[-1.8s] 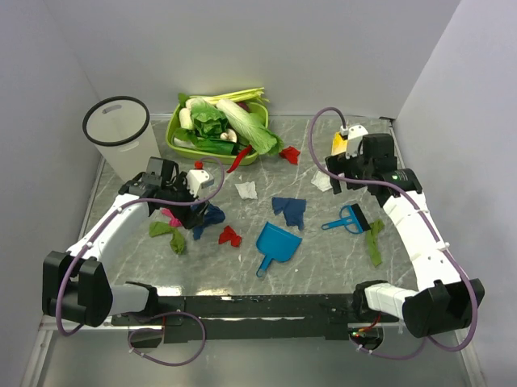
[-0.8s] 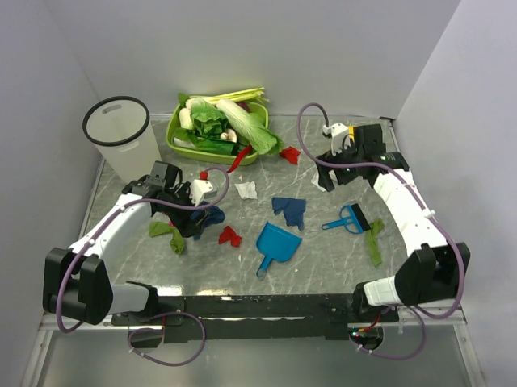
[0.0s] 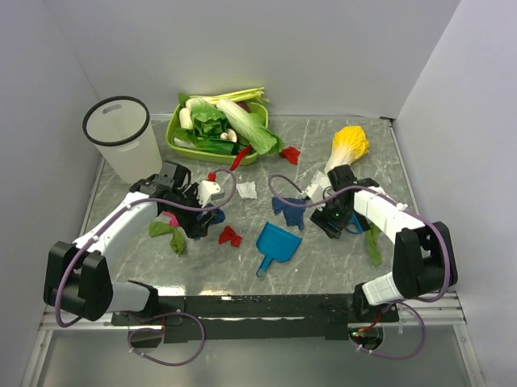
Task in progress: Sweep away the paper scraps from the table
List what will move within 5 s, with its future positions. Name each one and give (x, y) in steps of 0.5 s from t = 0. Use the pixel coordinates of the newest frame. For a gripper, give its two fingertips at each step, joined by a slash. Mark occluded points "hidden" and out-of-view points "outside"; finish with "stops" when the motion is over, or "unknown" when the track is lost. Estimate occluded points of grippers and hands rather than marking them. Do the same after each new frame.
blue hand brush: (349, 219) (348, 221) (347, 222) (341, 164) (312, 132) (288, 129) (282, 129) (276, 130) (273, 130) (268, 137) (264, 152)
robot's left gripper: (198, 217)/(207, 235) (201, 214)/(210, 231) (202, 209)/(211, 226) (223, 148)/(236, 168) (250, 127)/(260, 142) (254, 125)/(263, 138) (257, 127)/(265, 136) (261, 129)/(265, 134) (264, 131)/(264, 131) (253, 141)/(253, 141) (249, 154)/(249, 154)
robot's right gripper: (329, 237)/(337, 223) (343, 232)/(349, 225) (346, 232)/(346, 231) (340, 172)/(340, 172) (307, 140)/(307, 140) (284, 139)/(284, 139) (275, 138)/(275, 138) (272, 141)/(272, 141) (264, 151)/(276, 137) (278, 158)/(293, 140) (281, 151)/(295, 133)

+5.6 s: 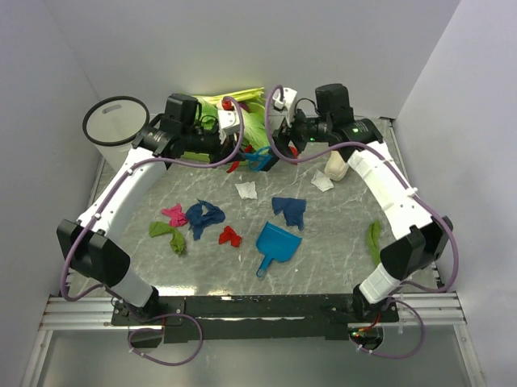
blue hand brush: (260, 159) (255, 160) (281, 130) (275, 130) (257, 162) (243, 182) (244, 184) (247, 182) (251, 177) stops
robot's left gripper: (246, 158)/(246, 158) (240, 145)/(247, 162) (244, 135)/(253, 146) (264, 143)/(264, 144) (248, 148)/(248, 148) (227, 186)/(227, 186) (228, 190)/(228, 190) (232, 184)/(232, 184) (234, 185)/(234, 185) (237, 180)/(237, 180) (238, 180)/(238, 180)
robot's right gripper: (268, 152)/(277, 132) (262, 156)/(262, 156) (290, 127)/(290, 127) (280, 126)/(280, 126) (298, 119)/(307, 107) (273, 181)/(274, 159) (263, 180)/(264, 161) (261, 178)/(261, 158) (257, 175)/(255, 158) (259, 178)/(258, 162) (259, 173)/(258, 167)

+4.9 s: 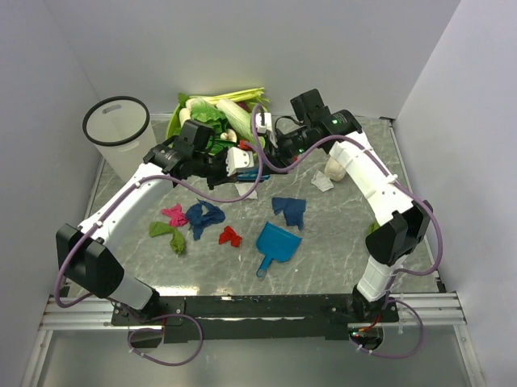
blue hand brush: (253, 174) (265, 172) (307, 169) (338, 177) (341, 182) (343, 180) (347, 179) (348, 181) (348, 183) (346, 184) (341, 187)
blue dustpan: (276, 246) (276, 246) (276, 246) (276, 246) (276, 246) (276, 246) (272, 242) (268, 238) (273, 242) stops
robot's left gripper: (238, 180)/(238, 180) (237, 173)/(241, 189) (237, 194)/(247, 208) (254, 220)/(265, 228) (258, 224)/(264, 228) (261, 221)/(267, 226) (258, 231)/(259, 231) (272, 215)/(272, 215) (274, 220)/(280, 228) (241, 234)/(244, 253) (243, 242)/(244, 260)
robot's right gripper: (259, 175)/(259, 165) (262, 167)/(263, 166) (331, 155)/(333, 154) (345, 177)/(347, 176) (349, 180)/(350, 180) (349, 179)/(350, 178) (351, 177)/(353, 176) (352, 180)/(354, 179) (353, 181)/(354, 180) (350, 181)/(351, 181) (345, 184)/(347, 184)

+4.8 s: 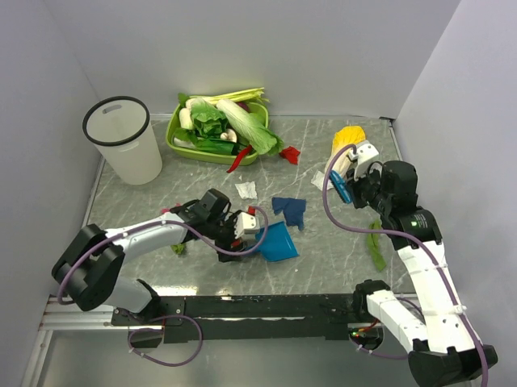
blue hand brush: (342, 187) (341, 187) (341, 188) (325, 181) (235, 204) (180, 219) (188, 223) (243, 222) (282, 215) (311, 206) (302, 219)
blue dustpan: (273, 243) (273, 243) (274, 245) (245, 199) (155, 175) (90, 154) (90, 165) (135, 175) (176, 198) (215, 227) (227, 229)
pink paper scrap: (174, 215) (174, 215) (174, 215) (174, 215) (174, 215) (174, 215) (187, 214) (233, 211) (256, 211) (267, 211) (267, 211)
bent green paper scrap: (169, 235) (169, 235) (169, 235) (169, 235) (169, 235) (169, 236) (184, 236) (238, 234) (264, 233) (277, 232) (277, 232)
red paper scrap: (230, 236) (230, 236) (230, 236) (230, 236) (230, 236) (230, 236) (238, 234) (268, 227) (283, 223) (290, 219) (286, 218)
crumpled dark blue paper scrap: hidden (204, 217) (204, 217) (204, 217) (204, 217) (204, 217) (214, 213) (249, 201) (267, 195) (275, 192) (275, 192)
flat dark blue paper scrap: (290, 210) (290, 210) (290, 210) (290, 210) (290, 210) (290, 210) (291, 210) (293, 210) (299, 209) (307, 206) (307, 206)
robot's left gripper: (240, 240)/(242, 260) (248, 243)/(249, 256) (249, 247)/(249, 250) (219, 208)/(220, 212) (129, 191)/(133, 193) (80, 189)/(86, 189) (79, 202)/(85, 202) (109, 199)/(114, 201) (148, 225)/(151, 228) (186, 236)/(187, 240) (198, 235)/(199, 239)
robot's right gripper: (346, 184)/(347, 183) (346, 184)/(347, 184) (346, 185)/(347, 184) (334, 177)/(335, 176) (251, 195)/(252, 194) (178, 207)/(178, 206) (184, 208)/(185, 208) (241, 213)/(242, 213) (287, 209)/(288, 208) (315, 200)/(317, 199) (310, 216)/(312, 215)

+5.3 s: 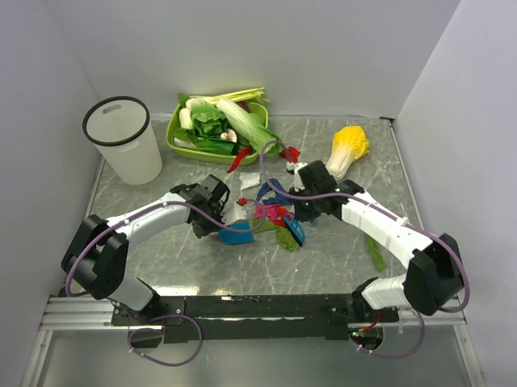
blue hand brush: (296, 227) (277, 221) (287, 208) (287, 202) (285, 195) (281, 190) (270, 201) (269, 210) (269, 217) (268, 198) (289, 218)
blue dustpan: (233, 229) (242, 231) (243, 231) (244, 232) (243, 233) (240, 234) (244, 233) (248, 234) (252, 235) (251, 233) (247, 231)
pink paper scrap: (267, 211) (263, 209) (266, 210) (268, 211) (270, 210) (270, 209) (269, 211) (264, 218) (261, 224) (261, 224) (256, 218)
bent green paper scrap: (276, 232) (255, 238) (257, 238) (259, 238) (258, 239) (257, 239) (259, 238) (265, 240) (271, 241) (271, 241) (266, 237)
red paper scrap: (283, 218) (263, 224) (264, 224) (265, 223) (266, 224) (266, 224) (268, 223) (266, 231) (264, 237) (265, 237) (260, 234)
robot's left gripper: (206, 231)/(207, 235) (218, 232)/(219, 236) (212, 235)/(215, 249) (210, 241)/(212, 249) (210, 243)/(210, 244) (205, 243)/(205, 244) (208, 243)/(208, 244) (218, 243)/(218, 244) (221, 245)/(221, 247) (221, 243)/(221, 245) (215, 242)/(215, 244)
robot's right gripper: (296, 218)/(297, 217) (279, 210)/(280, 209) (294, 198)/(295, 198) (295, 196)/(295, 195) (287, 194)/(288, 192) (289, 188)/(290, 186) (284, 202)/(284, 201) (269, 211)/(270, 210) (264, 207)/(265, 206) (272, 190)/(273, 189) (297, 214)/(298, 213)

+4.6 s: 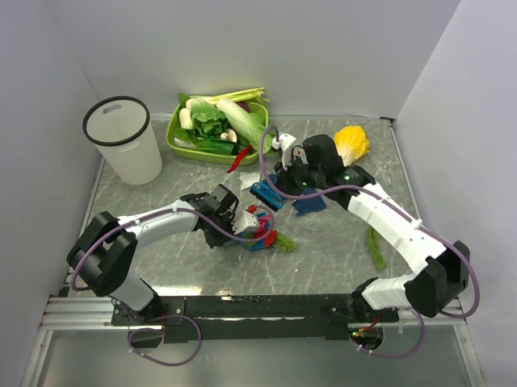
blue hand brush: (268, 193) (293, 223) (287, 231) (287, 222) (303, 209) (316, 205) (320, 208) (318, 207) (317, 207) stops
blue dustpan: (251, 233) (247, 231) (246, 231) (250, 230) (248, 230) (259, 208) (253, 193) (214, 131) (158, 102) (111, 95) (87, 105)
pink paper scrap: (261, 223) (255, 217) (254, 216) (255, 215) (252, 217) (259, 192) (253, 177) (212, 112) (152, 87) (101, 79) (78, 90)
bent green paper scrap: (271, 240) (265, 237) (259, 235) (258, 232) (258, 231) (271, 204) (268, 186) (230, 115) (174, 86) (125, 79) (107, 91)
red paper scrap: (266, 237) (259, 233) (258, 233) (261, 230) (261, 229) (270, 206) (265, 190) (228, 122) (172, 93) (125, 88) (106, 106)
robot's left gripper: (221, 243)/(221, 245) (214, 242)/(214, 244) (213, 244)/(213, 245) (216, 243)/(217, 245) (215, 245)/(215, 246) (228, 227)/(229, 228) (225, 214)/(226, 215) (200, 162)/(201, 163) (156, 143)/(158, 143) (107, 139)/(109, 139) (71, 145)/(73, 146)
robot's right gripper: (274, 188)/(274, 187) (298, 218)/(299, 217) (290, 222)/(291, 221) (288, 212)/(289, 211) (305, 202)/(306, 201) (321, 196)/(322, 196) (326, 199)/(327, 199) (325, 198)/(326, 197) (323, 197)/(325, 197) (322, 199)/(323, 199) (322, 201)/(323, 201)

